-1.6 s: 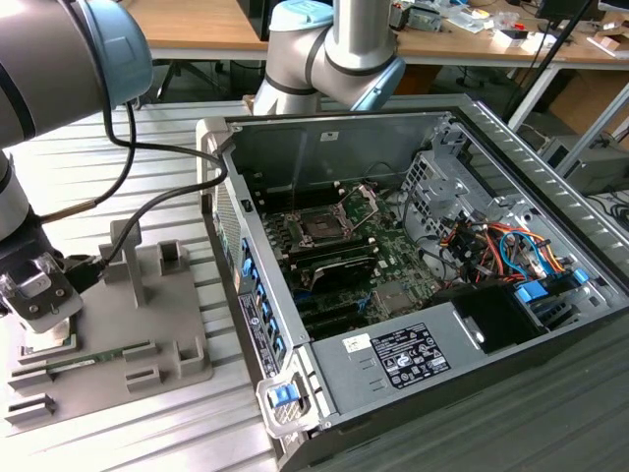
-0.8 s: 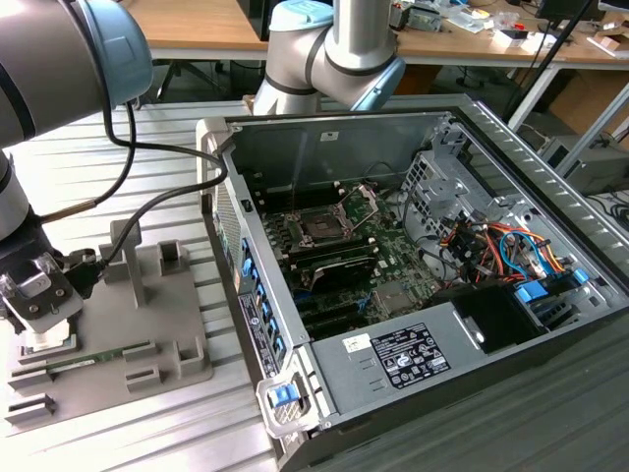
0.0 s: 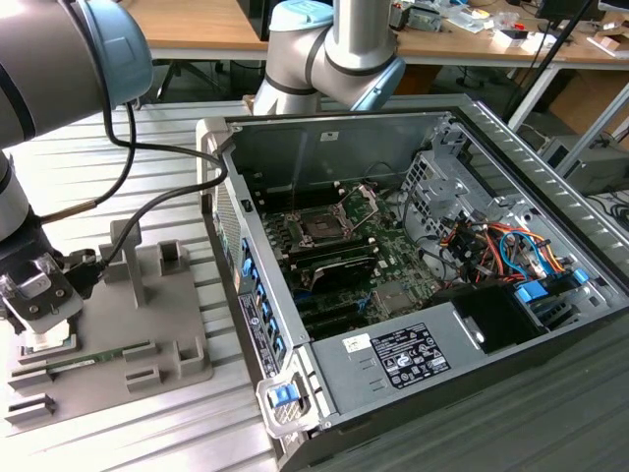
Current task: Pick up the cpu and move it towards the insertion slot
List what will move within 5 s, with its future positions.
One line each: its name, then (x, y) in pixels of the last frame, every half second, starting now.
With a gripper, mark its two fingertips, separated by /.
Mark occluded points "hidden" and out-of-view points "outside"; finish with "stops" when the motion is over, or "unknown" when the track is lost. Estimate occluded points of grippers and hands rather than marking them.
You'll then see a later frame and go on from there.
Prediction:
gripper: (78, 321)/(34, 332) (80, 326)/(37, 337) (80, 328)/(37, 339) (80, 328)/(36, 339) (83, 327)/(33, 340) (83, 327)/(33, 340) (84, 329)/(34, 342) (85, 331)/(36, 343) stops

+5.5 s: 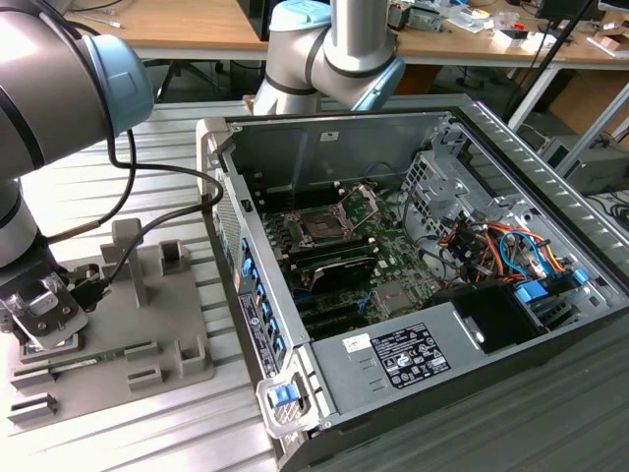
square silver CPU: (49, 334) (47, 332) (45, 329) (44, 326) (42, 323) (40, 320) (37, 317) (34, 312) (31, 307) (28, 303) (25, 297)
gripper: (82, 332)/(39, 343) (82, 332)/(40, 343) (79, 327)/(35, 338) (78, 325)/(34, 336) (76, 322)/(32, 333) (74, 319)/(29, 330) (72, 315)/(26, 327) (70, 311)/(23, 322) (67, 307)/(20, 318) (64, 301)/(15, 312) (62, 297)/(12, 308)

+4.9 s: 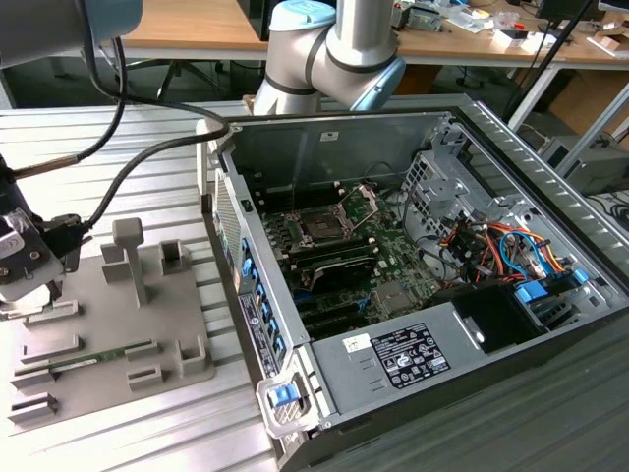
square silver CPU: (26, 299) (22, 293) (18, 287) (14, 281) (11, 276) (8, 270) (6, 267) (5, 263) (3, 259) (2, 254) (1, 247)
gripper: (62, 298)/(13, 309) (59, 293)/(9, 305) (56, 288)/(5, 299) (53, 283)/(1, 294) (51, 278)/outside (48, 274)/outside (46, 270)/outside (44, 266)/outside (41, 261)/outside (39, 257)/outside (35, 251)/outside

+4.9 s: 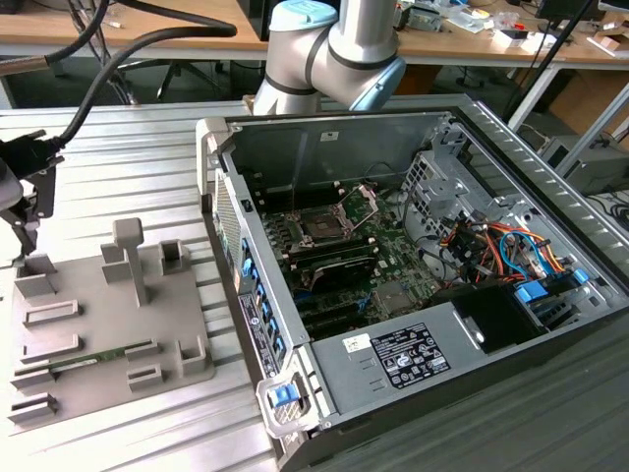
square silver CPU: (1, 249) (0, 241) (0, 234) (0, 226) hidden hidden hidden hidden hidden hidden hidden
gripper: (36, 253)/outside (33, 246)/outside (28, 239)/outside (24, 232)/outside (20, 224)/outside (15, 215)/outside (7, 202)/outside (3, 194)/outside outside outside outside

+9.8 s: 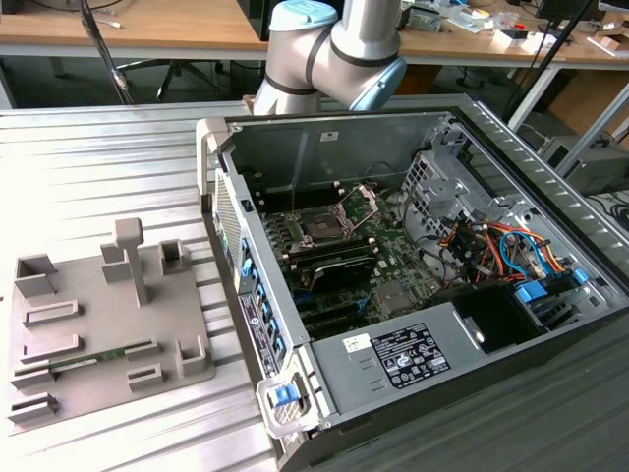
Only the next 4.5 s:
square silver CPU: hidden hidden hidden hidden (1, 95) (14, 95) (36, 95) (58, 94) (80, 94) (97, 93)
gripper: outside outside (6, 113)/outside (21, 112)/outside (40, 111)/outside (56, 110)/outside (74, 109)/outside (95, 108)/(21, 113) (121, 106)/(50, 111) (144, 105)/(76, 110)

